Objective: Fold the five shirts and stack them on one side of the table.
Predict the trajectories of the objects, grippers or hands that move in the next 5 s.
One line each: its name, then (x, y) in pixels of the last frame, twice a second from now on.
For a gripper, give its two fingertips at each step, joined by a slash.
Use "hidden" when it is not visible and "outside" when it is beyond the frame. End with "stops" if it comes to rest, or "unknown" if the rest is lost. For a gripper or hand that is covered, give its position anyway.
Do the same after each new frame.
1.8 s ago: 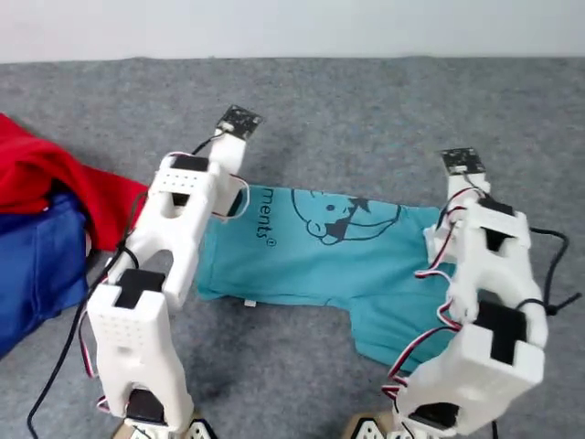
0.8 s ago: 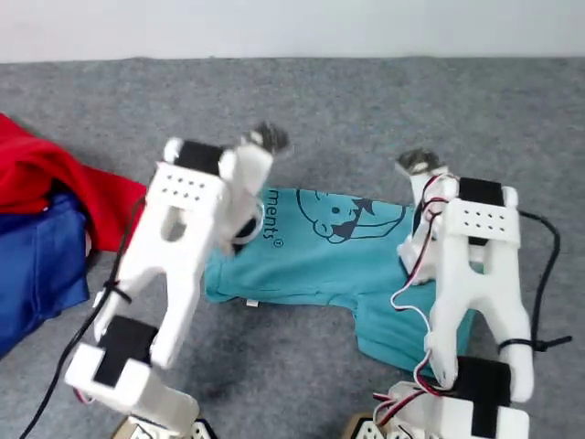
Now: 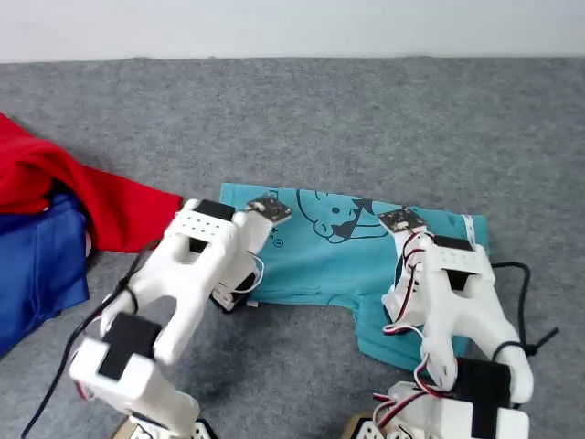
left gripper: (230, 307)/(224, 305) (203, 271)/(197, 269) (212, 267)/(206, 265) (227, 275)/(222, 272) (230, 270)/(225, 268) (230, 265)/(225, 262) (241, 268)/(236, 265) (269, 275)/(265, 271) (330, 295)/(326, 289) (394, 333)/(390, 319) (403, 369)/(405, 339)
right gripper: (404, 324)/(409, 322) (406, 326)/(411, 324) (408, 326)/(413, 324) (415, 326)/(421, 325) (427, 308)/(433, 306) (433, 288)/(438, 286) (441, 275)/(446, 274) (456, 259)/(461, 259) (466, 236)/(472, 236) (458, 218)/(464, 218) (454, 225)/(461, 225)

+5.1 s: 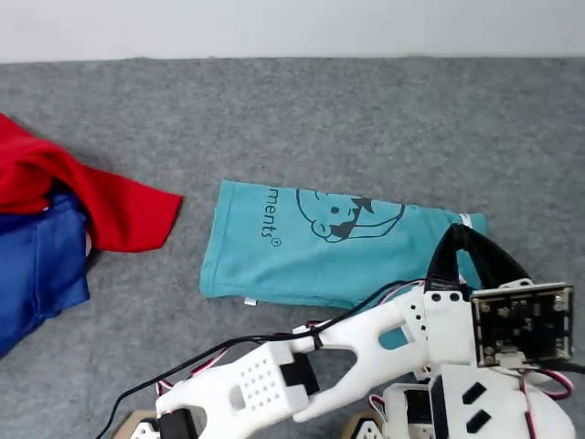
teal printed shirt: (358, 264) (357, 262) (354, 259) (348, 255) (343, 251) stops
left gripper: (402, 370)/(405, 339) (402, 356)/(403, 342) (402, 335)/(402, 329) (403, 309)/(402, 304) (402, 286)/(400, 281) (399, 273)/(397, 268) (395, 260)/(393, 255) (400, 259)/(395, 246) (413, 269)/(406, 248) (405, 275)/(399, 259) (384, 275)/(380, 265)

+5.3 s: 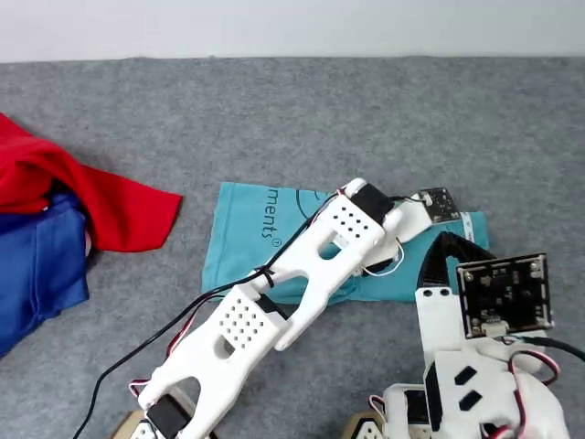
teal printed shirt: (341, 249) (341, 249) (341, 249) (341, 249) (341, 248) (340, 245) (340, 239) (367, 242) (391, 244) (404, 247) (403, 247)
left gripper: (372, 273)/(367, 265) (312, 260)/(294, 249) (252, 248)/(220, 233) (230, 248)/(199, 232) (233, 252)/(213, 241) (230, 240)/(225, 238) (241, 217)/(236, 214) (314, 220)/(309, 216) (385, 250)/(381, 245) (426, 260)/(423, 254) (428, 262)/(418, 245)
right gripper: (442, 233)/(449, 233) (442, 234)/(448, 234) (441, 236)/(447, 236) (439, 239)/(446, 239) (438, 242)/(444, 242) (438, 242)/(444, 242) (439, 243)/(445, 243) (444, 247)/(451, 247) (452, 259)/(458, 259) stops

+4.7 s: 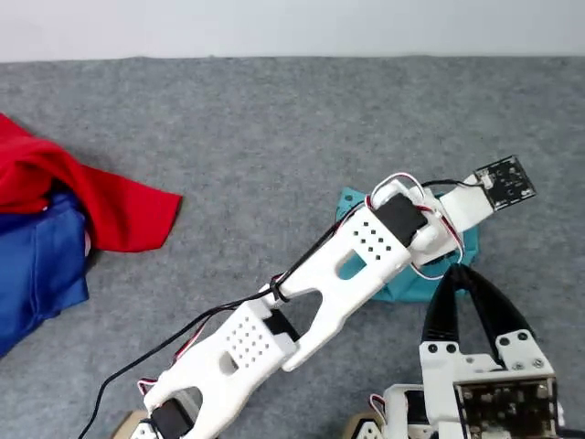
left gripper: (429, 263)/(424, 254) (427, 262)/(414, 239) (381, 259)/(374, 244) (425, 297)/(421, 285) (416, 285)/(412, 275) (387, 255)/(382, 247) (358, 225)/(352, 219) (338, 219)/(332, 215) (305, 179)/(300, 175) (227, 190)/(221, 187) (172, 209)/(165, 207)
right gripper: (453, 264)/(460, 264) (448, 262)/(454, 262) (447, 262)/(453, 262) (448, 268)/(454, 268) (443, 265)/(450, 265) (437, 260)/(443, 260) (431, 255)/(437, 255) (424, 255)/(430, 255) (411, 247)/(418, 246) (428, 288)/(444, 285) (443, 321)/(464, 316)

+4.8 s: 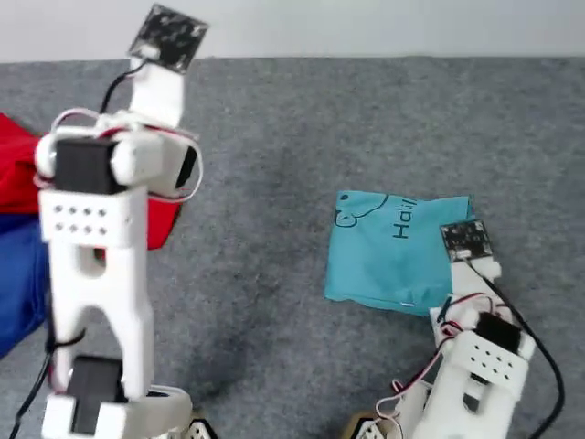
teal printed shirt: (400, 252) (401, 253) (401, 253) (401, 254) (401, 254) (404, 255) (408, 256) (408, 256) (408, 254) (410, 252) (417, 246)
left gripper: (174, 205)/(167, 203) (168, 214)/(162, 212) (163, 223)/(157, 221) (161, 227)/(155, 225) stops
right gripper: (442, 320)/(464, 316) (445, 322)/(464, 318) (448, 325)/(464, 320) (440, 303)/(456, 298) (426, 264)/(444, 259) (444, 251)/(461, 246) (443, 258)/(463, 257) (428, 264)/(456, 269) (426, 264)/(464, 275) (431, 257)/(468, 264) (448, 242)/(475, 232)

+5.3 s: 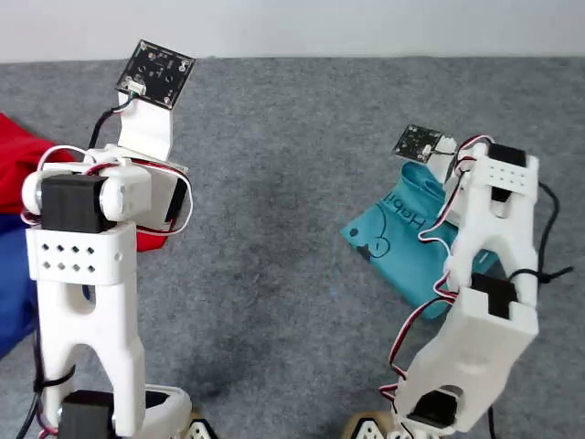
teal printed shirt: (423, 239) (425, 237) (427, 235) (427, 235) (428, 234) (440, 234) (491, 249) (542, 263) stops
left gripper: (165, 230)/(158, 228) (165, 230)/(158, 228) (165, 230)/(158, 228) (166, 231)/(160, 229) (168, 233)/(162, 231) (168, 233)/(162, 231) (168, 233)/(162, 231) (168, 233)/(162, 231) (165, 236)/(159, 234) (142, 269)/(135, 267) (103, 273)/(97, 273)
right gripper: (461, 224)/(479, 204) (453, 226)/(484, 229) (446, 229)/(490, 254) (437, 229)/(492, 268) (432, 228)/(480, 259) (449, 226)/(489, 258) (504, 238)/(529, 275) (559, 249)/(569, 291) (537, 254)/(556, 287) (492, 284)/(525, 313) (490, 285)/(524, 297)

